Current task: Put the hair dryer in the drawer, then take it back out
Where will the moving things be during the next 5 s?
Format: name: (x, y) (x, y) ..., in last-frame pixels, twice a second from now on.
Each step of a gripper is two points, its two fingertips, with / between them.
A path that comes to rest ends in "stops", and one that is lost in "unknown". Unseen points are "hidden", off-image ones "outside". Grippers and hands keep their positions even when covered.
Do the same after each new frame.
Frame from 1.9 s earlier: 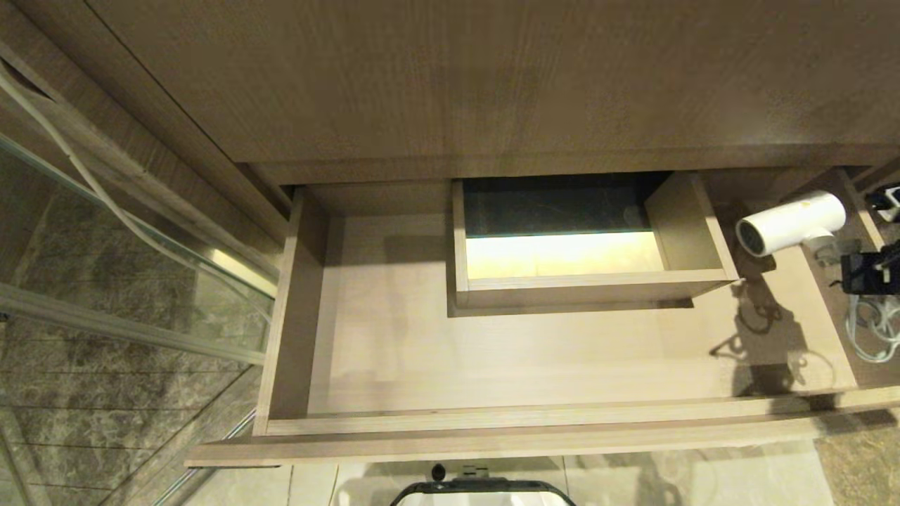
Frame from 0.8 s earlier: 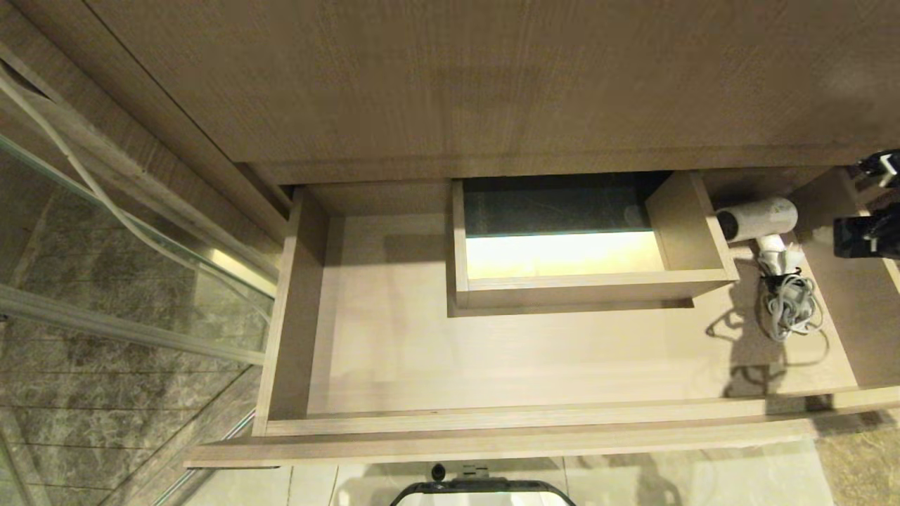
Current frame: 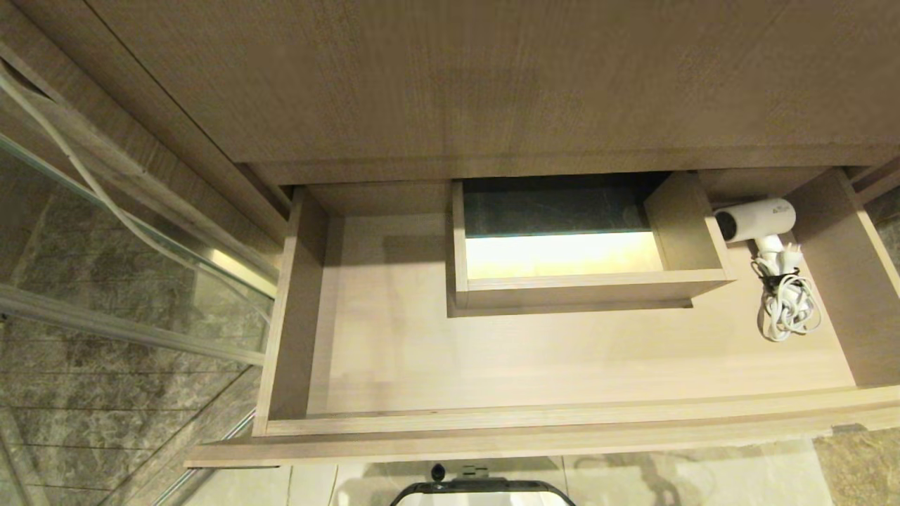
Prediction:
light wooden drawer: (565, 318) (564, 316) (560, 290) (554, 230) (551, 201) stops
robot's right gripper: outside (897, 452)/(899, 452) (868, 322)/(871, 322) (876, 235)/(878, 235) outside outside outside outside outside outside outside

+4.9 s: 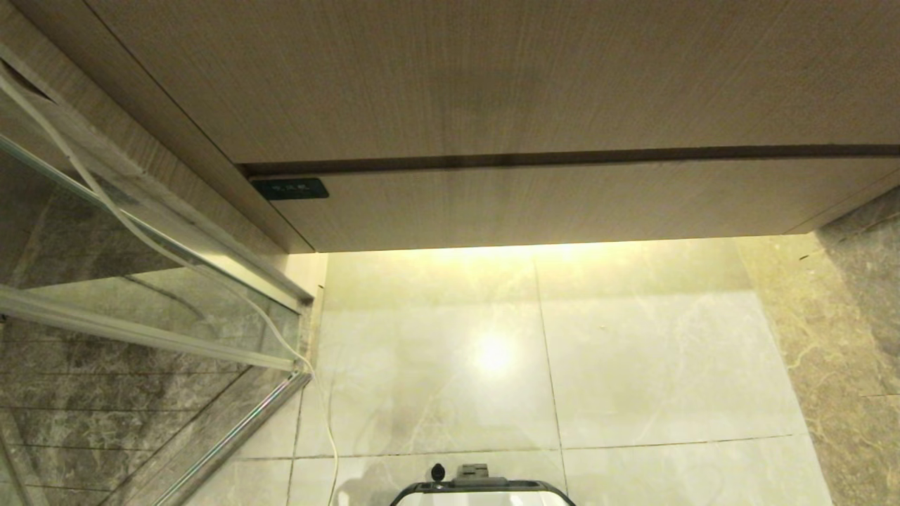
white hair dryer: hidden hidden hidden hidden hidden hidden hidden hidden hidden (712, 167) (725, 182)
light wooden drawer: (551, 201) (551, 201) (551, 201) (551, 201) (551, 201) (551, 201) (551, 201) (552, 205) (554, 221) (556, 238) (558, 250)
robot's right gripper: outside outside (699, 280)/(717, 256) (682, 267)/(697, 213) (668, 241)/(692, 176) (657, 229)/(682, 163) (640, 215)/(666, 152) (629, 227)/(653, 173) (641, 253)/(672, 215) (659, 268)/(693, 234) (759, 306)/(797, 268)

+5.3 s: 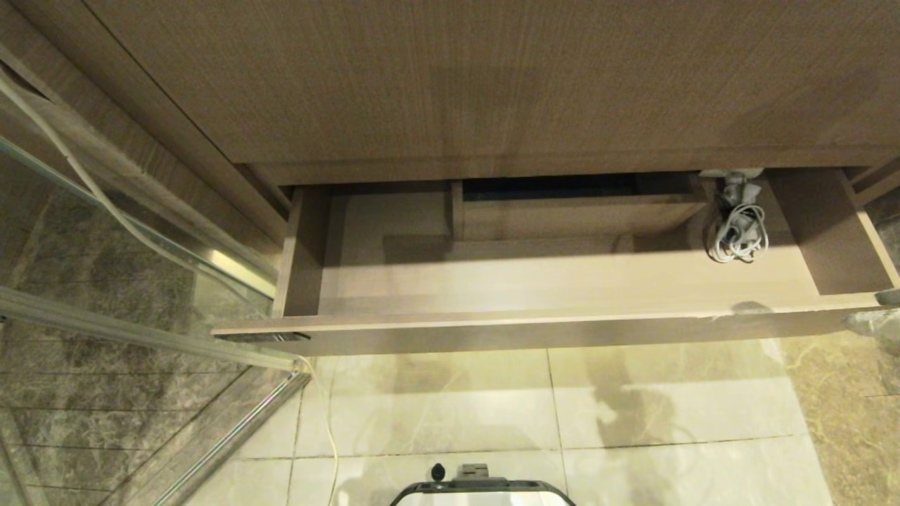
white hair dryer: (734, 197) (745, 219) (757, 242) (763, 254) (764, 258) (767, 257) (792, 253) (841, 242) hidden hidden hidden
light wooden drawer: (560, 260) (562, 280) (564, 307) (566, 322) (566, 329) (566, 329) (567, 329) (567, 329) (565, 331) (562, 335) (559, 339)
robot's right gripper: (841, 327)/(874, 301) outside (860, 246)/(893, 238) (773, 257)/(822, 248) (738, 279)/(787, 272) (743, 270)/(773, 266) (774, 250)/(798, 247) (826, 252)/(855, 247) outside outside outside

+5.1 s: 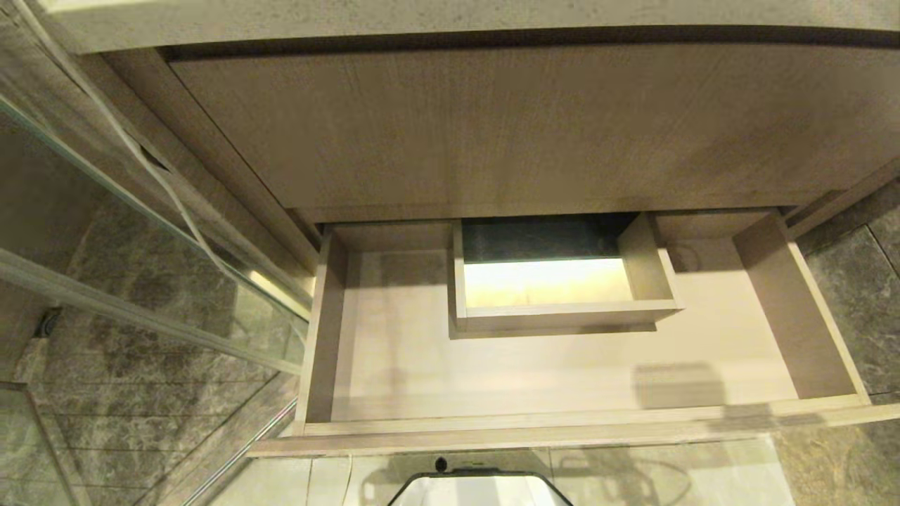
light wooden drawer: (558, 340) (556, 346) (554, 353) (557, 369) (560, 385) (562, 398) (562, 398) (562, 398) (562, 398) (562, 398) (561, 390)

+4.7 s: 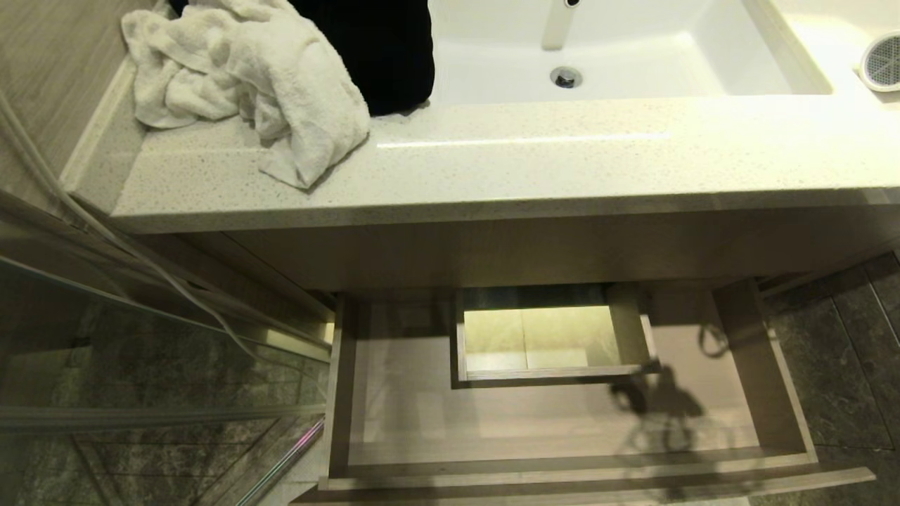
white hair dryer: (894, 67) (890, 56) (875, 30) (865, 13) hidden hidden hidden hidden hidden hidden hidden
light wooden drawer: (562, 398) (560, 386) (556, 354) (554, 328) (560, 318) (565, 311) (571, 314) stops
robot's right gripper: outside outside outside outside outside outside outside outside (858, 425)/(859, 424) (836, 401)/(837, 401) (844, 348)/(845, 347)

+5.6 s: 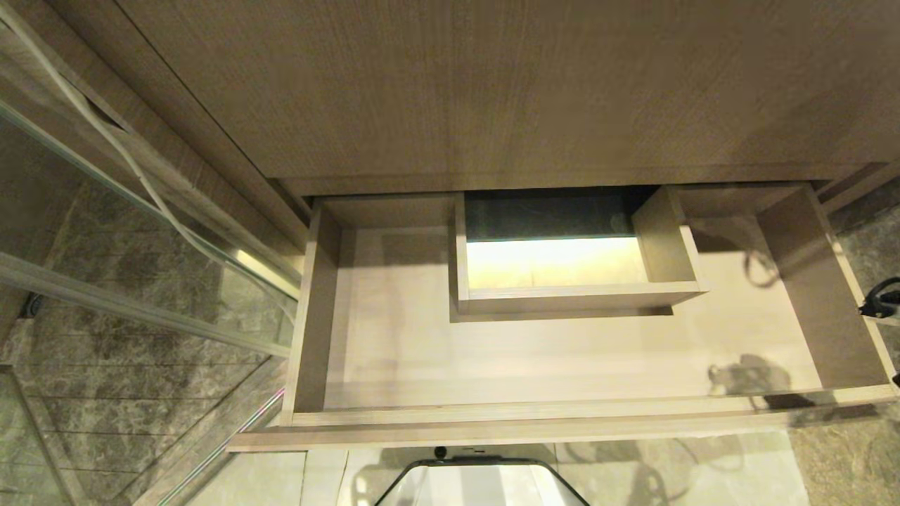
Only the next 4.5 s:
light wooden drawer: (574, 319) (574, 319) (570, 313) (563, 265) (555, 218) stops
robot's right gripper: outside (897, 463)/(899, 463) (854, 418)/(855, 417) (832, 318)/(833, 317) (844, 255)/(846, 254) (899, 268)/outside outside outside outside outside

